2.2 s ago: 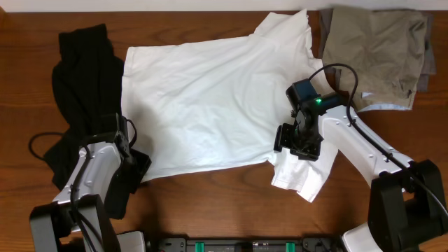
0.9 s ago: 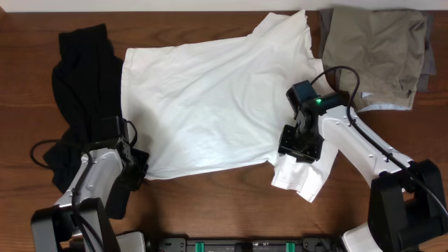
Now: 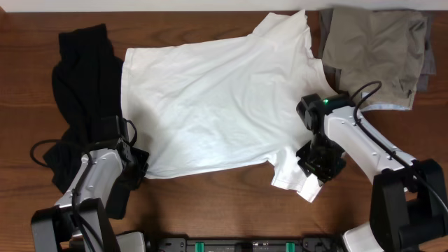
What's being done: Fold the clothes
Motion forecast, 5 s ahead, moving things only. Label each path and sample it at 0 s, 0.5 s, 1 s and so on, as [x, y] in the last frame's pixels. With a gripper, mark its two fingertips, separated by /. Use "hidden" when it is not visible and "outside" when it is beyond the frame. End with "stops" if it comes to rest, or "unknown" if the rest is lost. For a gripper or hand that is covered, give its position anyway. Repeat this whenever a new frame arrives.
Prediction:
robot's left gripper: [142, 173]/[142, 172] [142, 171]/[142, 170] [141, 171]/[142, 170] [141, 171]/[142, 170] [140, 171]/[140, 170] [131, 160]/[132, 160] [132, 169]/[132, 168] [129, 153]/[130, 153] [130, 138]/[130, 137] [127, 123]/[127, 123] [130, 148]/[130, 147]
robot's right gripper: [311, 177]/[321, 185] [304, 192]/[315, 200] [300, 195]/[312, 203] [299, 199]/[299, 199] [308, 180]/[308, 180] [349, 157]/[349, 157] [363, 161]/[363, 161] [351, 128]/[351, 128] [330, 109]/[330, 109] [322, 96]/[322, 96] [335, 112]/[335, 112]

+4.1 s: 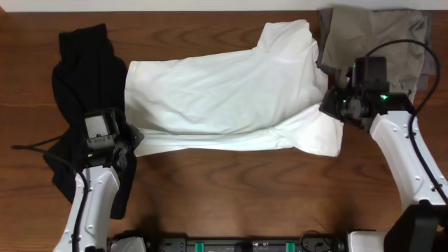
white t-shirt: [236, 100] [235, 105] [235, 109] [234, 114] [234, 106] [235, 100] stops
robot's left gripper: [129, 134]/[130, 133] [127, 124]/[128, 124] [130, 155]/[131, 154] [135, 181]/[135, 180] [133, 165]/[134, 164] [132, 137]/[133, 137] [133, 123]/[133, 123] [133, 120]/[133, 120] [121, 125]/[139, 111] [118, 144]/[144, 126] [98, 111]/[131, 94]
robot's right gripper: [326, 104]/[326, 104] [323, 96]/[323, 96] [338, 121]/[338, 121] [354, 150]/[354, 150] [352, 125]/[352, 125] [339, 96]/[339, 96] [320, 90]/[320, 90] [319, 88]/[319, 88] [313, 85]/[325, 89] [316, 102]/[329, 106] [323, 65]/[350, 70]

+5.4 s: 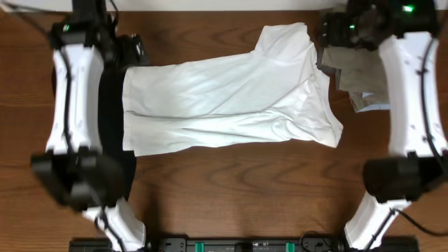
robot's left gripper: [108, 66]/[142, 55] [117, 58]/[146, 52] [121, 61]/[145, 58] [126, 64]/[145, 62] [127, 66]/[146, 64] [133, 66]/[142, 65] [137, 69]/[138, 69] stops
robot's right gripper: [315, 37]/[344, 38] [296, 47]/[320, 44] [297, 47]/[318, 45] [299, 47]/[316, 45] [299, 47]/[316, 45] [300, 46]/[316, 44] [300, 18]/[314, 17] [289, 24]/[306, 23] [306, 24]/[320, 25] [301, 30]/[312, 30] [305, 25]/[305, 25]

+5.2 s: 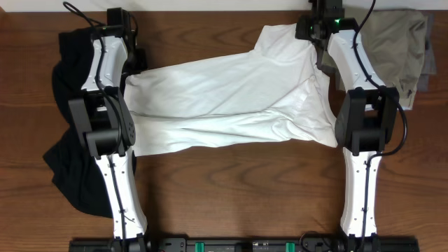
white t-shirt: [234, 97] [233, 100] [233, 105] [234, 115] [234, 118] stops
robot's left gripper: [134, 71]/[134, 71] [119, 62]/[120, 62] [120, 84]/[121, 84] [121, 103]/[122, 103] [122, 111]/[123, 111] [118, 125]/[131, 124] [116, 125]/[133, 123] [117, 116]/[133, 113] [108, 114]/[118, 111] [111, 123]/[112, 123] [86, 119]/[86, 119]
robot's right gripper: [303, 29]/[303, 29] [310, 30]/[310, 30] [318, 54]/[318, 54] [321, 73]/[321, 73] [324, 82]/[324, 82] [314, 102]/[326, 103] [321, 100]/[335, 101] [316, 81]/[333, 81] stops

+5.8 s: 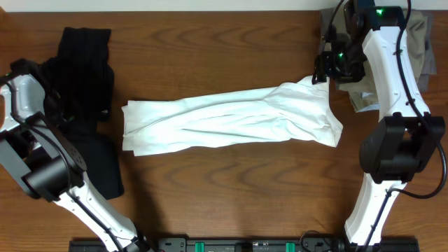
white t-shirt: [234, 119] [234, 119] [234, 119] [234, 119] [234, 119] [230, 120] [218, 122] [211, 120] [208, 117] [221, 116] [228, 116]
robot's left gripper: [67, 132]/[86, 119] [110, 107]/[131, 99] [117, 120]/[138, 115] [123, 128]/[141, 124] [138, 124]/[139, 124] [131, 129]/[132, 129] [116, 133]/[117, 132] [106, 122]/[107, 122] [120, 114]/[121, 114] [158, 106]/[159, 106] [183, 98]/[184, 98]
robot's right gripper: [313, 82]/[334, 82] [313, 82]/[335, 82] [313, 82]/[335, 82] [313, 82]/[335, 82] [313, 81]/[335, 82] [312, 82]/[334, 83] [304, 82]/[305, 82] [296, 102]/[296, 102] stops

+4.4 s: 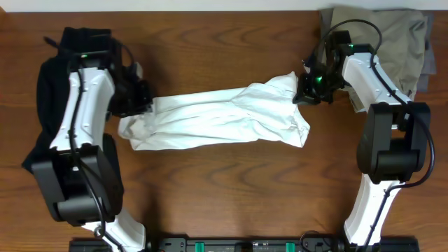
white t-shirt: [220, 116] [227, 116] [234, 116] [238, 115] stops
robot's left gripper: [151, 108]/[152, 108] [179, 99]/[180, 99] [200, 97]/[201, 97] [215, 95]/[219, 94] [207, 99]/[230, 97] [215, 100]/[229, 101] [211, 106]/[225, 107] [212, 105]/[224, 106] [214, 106]/[221, 106] [224, 110]/[230, 111] [229, 108]/[234, 108]

